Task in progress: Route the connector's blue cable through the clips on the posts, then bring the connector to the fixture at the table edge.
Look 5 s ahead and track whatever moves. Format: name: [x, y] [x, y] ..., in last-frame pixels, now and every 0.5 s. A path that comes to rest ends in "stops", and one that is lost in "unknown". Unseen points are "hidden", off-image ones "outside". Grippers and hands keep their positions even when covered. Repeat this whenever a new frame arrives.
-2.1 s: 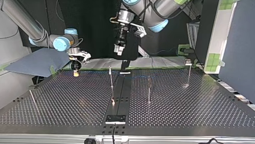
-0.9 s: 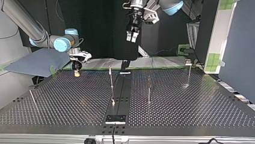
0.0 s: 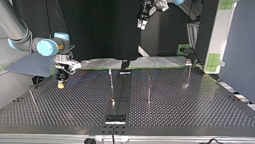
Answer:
yellow connector: [61, 86] [41, 93] [33, 86] [31, 86] [29, 85] [29, 84] [31, 84] [31, 84] [36, 84] [36, 84] [32, 84]
blue cable: [125, 72] [116, 71] [111, 71] stops
robot's left gripper: [141, 28] [148, 21] [150, 19] [152, 19] stops
robot's right gripper: [62, 85] [43, 92] [35, 84] [33, 84] [33, 84] [31, 83] [33, 83] [32, 84] [39, 82] [39, 83] [34, 83]

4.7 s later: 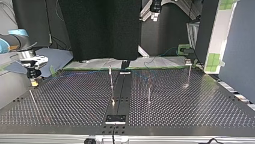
yellow connector: [35, 84] [31, 85] [29, 86] [30, 86] [30, 86] [30, 86] [30, 86] [30, 86] stops
robot's right gripper: [37, 82] [33, 84] [31, 85] stops

